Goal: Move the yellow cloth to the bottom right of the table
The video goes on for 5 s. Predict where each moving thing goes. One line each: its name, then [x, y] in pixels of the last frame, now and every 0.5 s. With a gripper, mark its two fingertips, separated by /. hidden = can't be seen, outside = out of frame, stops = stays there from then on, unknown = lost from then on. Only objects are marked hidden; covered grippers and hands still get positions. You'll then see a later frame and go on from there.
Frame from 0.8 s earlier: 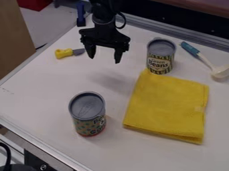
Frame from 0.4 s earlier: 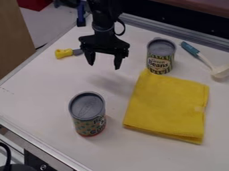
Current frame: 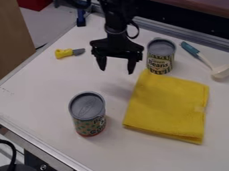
yellow cloth: [167, 106] [167, 106] [167, 106] [167, 106] [173, 109] [189, 121] [198, 131] [204, 140] [208, 145] stops
black robot gripper: [103, 70]/[130, 74] [126, 83]/[144, 85] [149, 95]/[158, 96] [157, 105]/[162, 106] [162, 110]/[168, 111] [178, 122]/[184, 124] [187, 129]/[193, 130] [194, 131]/[200, 133] [195, 127]/[203, 129] [174, 115]/[202, 118] [135, 94]/[166, 95]

